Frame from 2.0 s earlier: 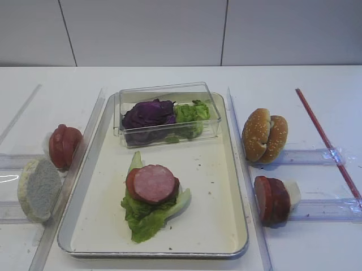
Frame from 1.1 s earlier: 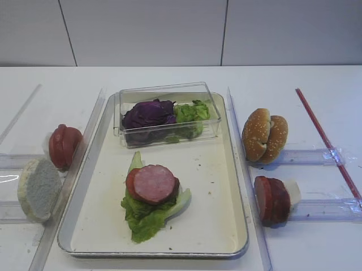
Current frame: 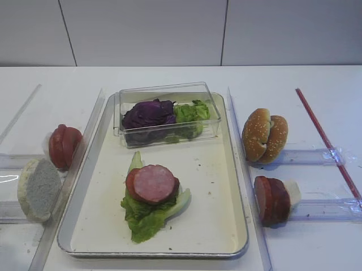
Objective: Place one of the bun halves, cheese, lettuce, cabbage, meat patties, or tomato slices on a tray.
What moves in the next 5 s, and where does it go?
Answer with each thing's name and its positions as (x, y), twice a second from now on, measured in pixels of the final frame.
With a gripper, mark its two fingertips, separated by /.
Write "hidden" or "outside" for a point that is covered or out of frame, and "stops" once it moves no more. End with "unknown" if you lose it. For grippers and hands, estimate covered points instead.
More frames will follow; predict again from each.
purple cabbage leaf: (145, 113) (145, 113) (145, 113) (145, 113) (145, 113) (145, 113) (145, 114) (145, 114) (146, 113) (146, 108) (146, 99)
robot's left gripper: outside outside outside/(4, 100) (66, 70)/(88, 70) (126, 86)/(148, 87) (137, 96)/(159, 98) (140, 112)/(161, 115) (145, 115)/(158, 116) (148, 114)/(154, 114) (148, 102)/(153, 102) (149, 97)/(152, 98)

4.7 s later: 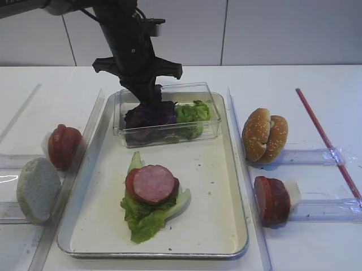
purple cabbage leaf: (146, 106) (146, 94) (143, 83) (141, 106) (142, 137) (144, 169) (144, 171) (145, 173) (147, 177) (150, 176) (152, 175)
robot's left gripper: (149, 101)/(152, 102) (149, 84)/(152, 84) (146, 75)/(149, 75) (145, 96)/(149, 96) (145, 141)/(148, 142) (148, 161)/(151, 162) (149, 162)/(153, 163) (149, 162)/(153, 163) (152, 171)/(157, 172) (149, 169)/(161, 173) (145, 168)/(168, 175)

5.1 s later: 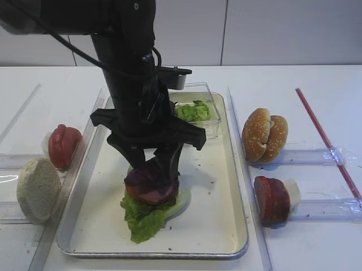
purple cabbage leaf: (153, 176) (154, 176) (155, 177) (161, 182) (161, 182) (164, 182) stops
robot's left gripper: (146, 169)/(170, 176) (146, 168)/(173, 175) (144, 166)/(175, 173) (136, 140)/(169, 147) (90, 138)/(123, 143) (11, 125)/(47, 129) outside outside outside stops

